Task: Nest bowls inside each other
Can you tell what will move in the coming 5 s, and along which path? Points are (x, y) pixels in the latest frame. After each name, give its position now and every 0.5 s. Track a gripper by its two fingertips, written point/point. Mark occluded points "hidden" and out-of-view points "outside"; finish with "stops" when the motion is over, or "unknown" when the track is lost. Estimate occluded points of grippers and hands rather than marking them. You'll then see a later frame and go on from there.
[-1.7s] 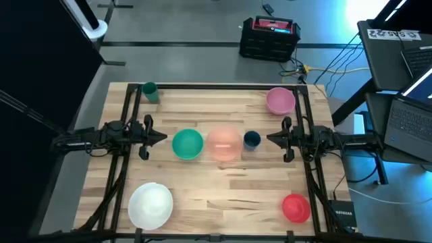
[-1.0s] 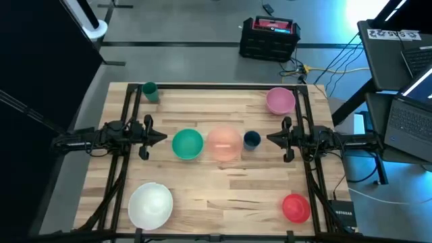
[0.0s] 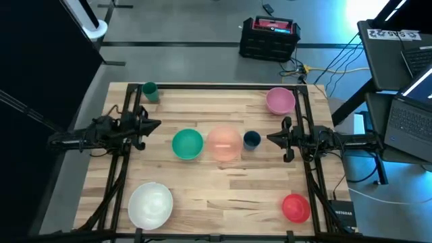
translucent peach bowl: (224, 144) (224, 144) (224, 144) (224, 144) (224, 144) (224, 140) (224, 129) (220, 111) (221, 113) stops
robot's left gripper: (165, 120)/(165, 121) (210, 114)/(213, 119) (220, 119)/(222, 124) (218, 121)/(220, 126) (215, 124)/(217, 129) (216, 128)/(217, 129) (215, 113)/(215, 113) (210, 102)/(211, 103) (211, 101)/(213, 104) (208, 107)/(209, 112) (190, 157)/(188, 163)

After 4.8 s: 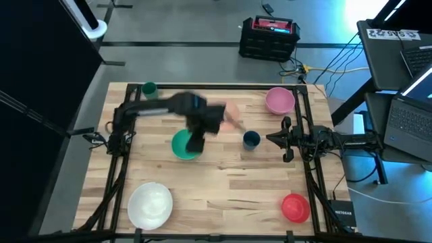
white bowl: (151, 206) (151, 206) (151, 206) (151, 206) (151, 206) (189, 191) (231, 168) (229, 162) (227, 157) stops
robot's left gripper: (202, 139)/(201, 144) (170, 173)/(167, 179) (169, 178)/(165, 183) (169, 185)/(165, 190) (171, 190)/(168, 194) (188, 182)/(188, 182) (223, 156)/(223, 156) (218, 145)/(218, 145) (216, 139)/(218, 142) (218, 135)/(221, 140) (209, 114)/(212, 119)

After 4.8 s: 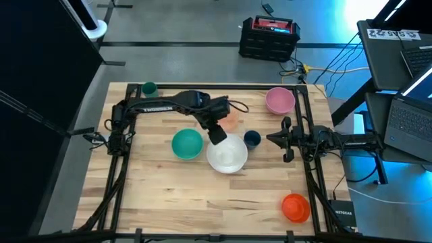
translucent peach bowl: (222, 115) (222, 115) (222, 115) (224, 125) (227, 135) (229, 145) (228, 153) stops
robot's left gripper: (215, 127)/(218, 132) (208, 101)/(212, 104) (207, 100)/(210, 104) (211, 109)/(213, 111) (217, 98)/(217, 98) (220, 124)/(220, 124) (222, 140)/(222, 140) (221, 136)/(223, 140) (213, 123)/(215, 130) (197, 122)/(197, 129) (193, 126)/(192, 132)
robot's right gripper: (267, 137)/(267, 137) (267, 134)/(267, 133) (265, 132)/(265, 132) (263, 134)/(263, 134) (263, 137)/(263, 137) (263, 144)/(263, 143) (263, 146)/(263, 145) stops

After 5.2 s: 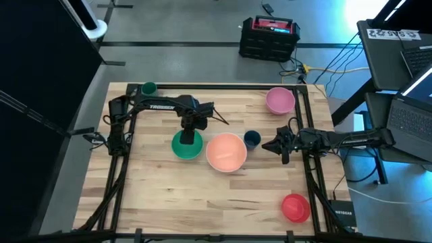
green bowl: (188, 144) (209, 143) (229, 141) (228, 152) stops
pink bowl: (280, 101) (280, 101) (280, 101) (280, 101) (280, 101) (280, 101) (280, 101) (263, 104) (235, 122) (229, 144) (229, 147)
robot's left gripper: (190, 129)/(189, 135) (195, 128)/(195, 128) (223, 132)/(223, 132) (223, 138)/(224, 141) (216, 121)/(219, 127) (207, 111)/(207, 117) (187, 101)/(189, 107) (185, 101)/(187, 107) (184, 102)/(187, 107) (180, 104)/(183, 110) (180, 104)/(183, 110)
robot's right gripper: (262, 147)/(262, 147) (262, 147)/(262, 146) (262, 147)/(262, 146) (262, 146)/(262, 145) (267, 125)/(267, 124) (271, 110)/(275, 105) (268, 113)/(272, 109) (265, 109)/(265, 109) (232, 145)/(232, 145) (230, 163)/(230, 163) (230, 166)/(230, 158)

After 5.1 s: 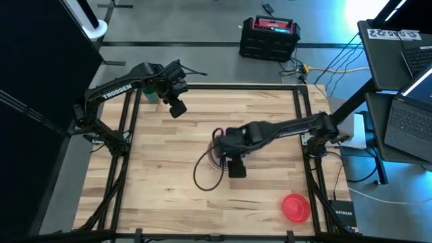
red bowl: (296, 208) (296, 208) (296, 208) (296, 208) (296, 208) (267, 179) (236, 150) (228, 152) stops
robot's left gripper: (180, 105)/(182, 110) (178, 107)/(181, 112) (182, 110)/(184, 116) (183, 112)/(185, 118) (183, 112)/(185, 118) (183, 112)/(186, 118) (185, 111)/(188, 117) (185, 111)/(188, 117) (186, 111)/(188, 117) (182, 107)/(185, 113) (148, 82)/(155, 86)
robot's right gripper: (233, 161)/(232, 152) (256, 144)/(256, 135) (277, 184)/(275, 176) (294, 205)/(292, 196) (291, 203)/(290, 196) (278, 197)/(278, 197) (236, 140)/(236, 140) (227, 145)/(227, 145) (222, 146)/(223, 139) (210, 137)/(211, 126) (210, 135)/(211, 123)

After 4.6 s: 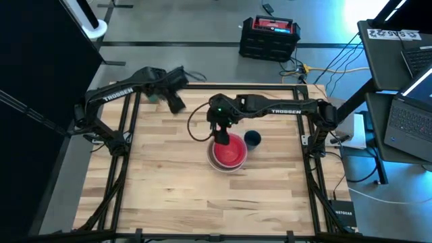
green cup: (151, 92) (151, 92) (151, 92) (151, 92) (181, 93) (222, 103) (239, 115) (243, 124) (248, 133) stops
robot's left gripper: (172, 93)/(176, 99) (150, 83)/(156, 87) (153, 86)/(158, 90) (155, 94)/(158, 96) (181, 93)/(181, 93) (225, 112)/(225, 112) (241, 131)/(241, 131) (246, 135)/(246, 135) (245, 138)/(245, 138) stops
robot's right gripper: (210, 135)/(211, 124) (210, 135)/(211, 123) (211, 135)/(211, 123) (213, 133)/(214, 121) (231, 118)/(234, 108) (256, 135)/(259, 125) (262, 143)/(266, 135) stops

